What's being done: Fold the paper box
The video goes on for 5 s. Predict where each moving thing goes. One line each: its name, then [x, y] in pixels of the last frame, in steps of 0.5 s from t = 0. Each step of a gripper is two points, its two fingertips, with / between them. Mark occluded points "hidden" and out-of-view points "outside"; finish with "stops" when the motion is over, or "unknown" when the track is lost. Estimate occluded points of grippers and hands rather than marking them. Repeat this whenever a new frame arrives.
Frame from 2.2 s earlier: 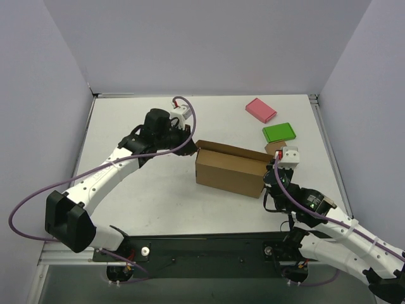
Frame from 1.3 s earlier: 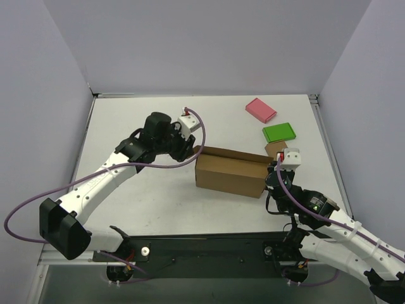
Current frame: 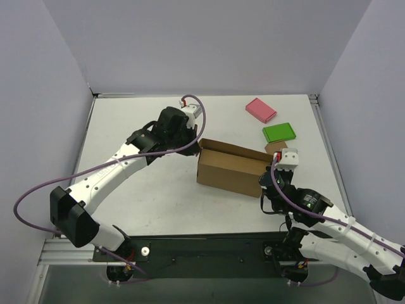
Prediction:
large brown cardboard box: [233, 167] [234, 167] [236, 167] [237, 167] [237, 167] [238, 164] [238, 162] [238, 161] [239, 159] [240, 159] [244, 156]
robot's left gripper: [200, 150]/[200, 150] [200, 148]/[200, 148] [200, 149]/[200, 149] [200, 149]/[200, 149] [200, 149]/[200, 149] [200, 149]/[200, 149] [201, 148]/[201, 148] [202, 145]/[202, 145] [204, 141]/[204, 141] stops
robot's right gripper: [271, 170]/[274, 171] [269, 172]/[272, 172] [261, 176]/[282, 177] [258, 171]/[273, 169] [229, 167]/[239, 164] [232, 163]/[239, 162] [230, 162]/[236, 161] [229, 161]/[235, 160] [228, 161]/[234, 160] [229, 161]/[235, 161] [233, 159]/[239, 159]

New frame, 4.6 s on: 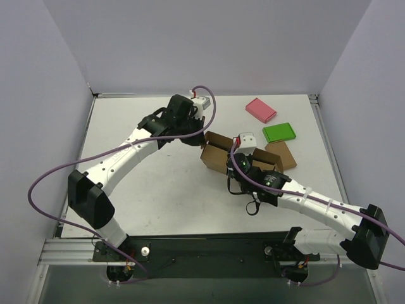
large brown cardboard box: [240, 159] [244, 156] [253, 150] [257, 149] [251, 158] [244, 164] [242, 164] [241, 165] [237, 166] [231, 170] [225, 174]
robot's left gripper: [205, 143]/[205, 143] [207, 142]/[207, 142] [215, 135]/[215, 135] [216, 137]/[216, 137] [210, 146]/[210, 146] [188, 171]/[197, 179] [170, 143]/[183, 147] [166, 134]/[178, 135] [162, 133]/[174, 133] [161, 134]/[172, 135] [163, 122]/[172, 130]
robot's right gripper: [230, 161]/[236, 161] [234, 159]/[240, 159] [239, 163]/[245, 163] [230, 160]/[252, 157] [236, 163]/[258, 149] [230, 172]/[250, 158] [217, 187]/[233, 170] [226, 175]/[231, 168] [227, 176]/[228, 174] [220, 176]/[222, 174] [221, 169]/[223, 167]

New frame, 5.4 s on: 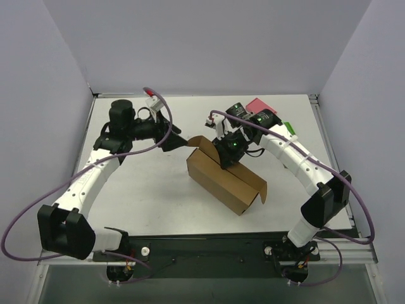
large brown cardboard box: [227, 174] [225, 176] [226, 174] [230, 162] [232, 153] [232, 154] [232, 154] [230, 153] [228, 154] stops
robot's left gripper: [181, 131]/[188, 141] [187, 134]/[195, 144] [194, 140]/[194, 140] [190, 138]/[190, 138] [190, 139]/[190, 139] [190, 139]/[190, 139] [190, 139]/[190, 139] [190, 137]/[190, 137] [189, 136]/[189, 136] [191, 134]/[191, 134] [190, 131]/[195, 132]
robot's right gripper: [222, 168]/[223, 166] [221, 167]/[222, 165] [221, 162]/[237, 151] [251, 175]/[275, 172] [268, 154]/[294, 154] [267, 131]/[287, 129] [267, 132]/[274, 131] [264, 133]/[266, 133] [263, 143]/[266, 142] [262, 148]/[264, 148] [261, 149]/[264, 149]

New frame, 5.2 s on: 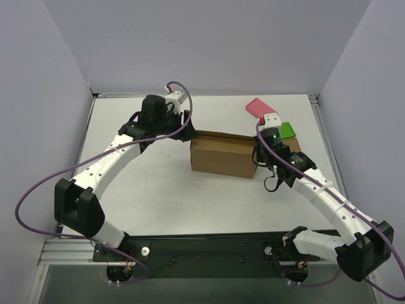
large brown cardboard box: [224, 154] [224, 154] [224, 152] [222, 148] [222, 147] [223, 147] [225, 147] [225, 147] stops
robot's left gripper: [185, 130]/[197, 134] [179, 136]/[190, 142] [188, 138]/[188, 138] [189, 132]/[189, 132] [188, 130]/[188, 130] [185, 132]/[185, 132] [186, 133]/[186, 133] [187, 131]/[187, 131] [189, 127]/[189, 127] [190, 130]/[190, 130] [188, 131]/[188, 131]
robot's right gripper: [261, 150]/[263, 149] [260, 150]/[263, 149] [260, 150]/[263, 150] [259, 151]/[262, 151] [256, 153]/[265, 151] [241, 155]/[262, 144] [216, 161]/[228, 143] [218, 155]/[227, 140] stops

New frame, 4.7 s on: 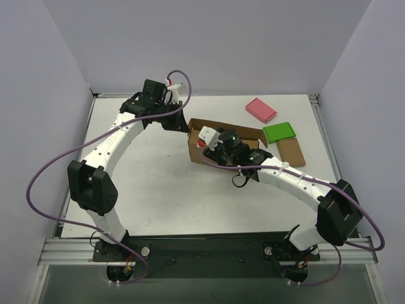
robot's left gripper: [189, 131]/[189, 131] [188, 127]/[188, 127] [191, 128]/[191, 128] [188, 130]/[188, 130] [186, 141]/[186, 141] [183, 138]/[189, 140] [186, 122]/[195, 125] [190, 125]/[195, 127] [192, 127]/[192, 127] stops

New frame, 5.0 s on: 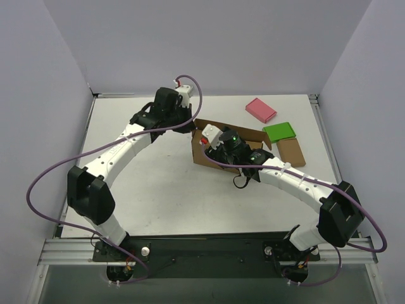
large brown cardboard box: [230, 147] [229, 148] [229, 148] [228, 151] [227, 155] [226, 156] [226, 156] [231, 155] [232, 155] [230, 158] [227, 160]
robot's left gripper: [195, 128]/[195, 128] [194, 129]/[194, 129] [194, 130]/[194, 130] [194, 134]/[194, 134] [194, 135]/[194, 135] [193, 135]/[193, 135] [194, 135]/[194, 135] [197, 137]/[197, 137] [197, 137]/[197, 137] [189, 138]/[189, 138] [190, 140]/[190, 140]
robot's right gripper: [219, 155]/[230, 141] [219, 155]/[230, 141] [219, 155]/[230, 141] [219, 155]/[230, 141] [231, 158]/[252, 146] [263, 168]/[286, 164] [267, 162]/[273, 161] [268, 157]/[270, 157] [268, 155]/[270, 156] [258, 159]/[271, 159] [257, 155]/[272, 155]

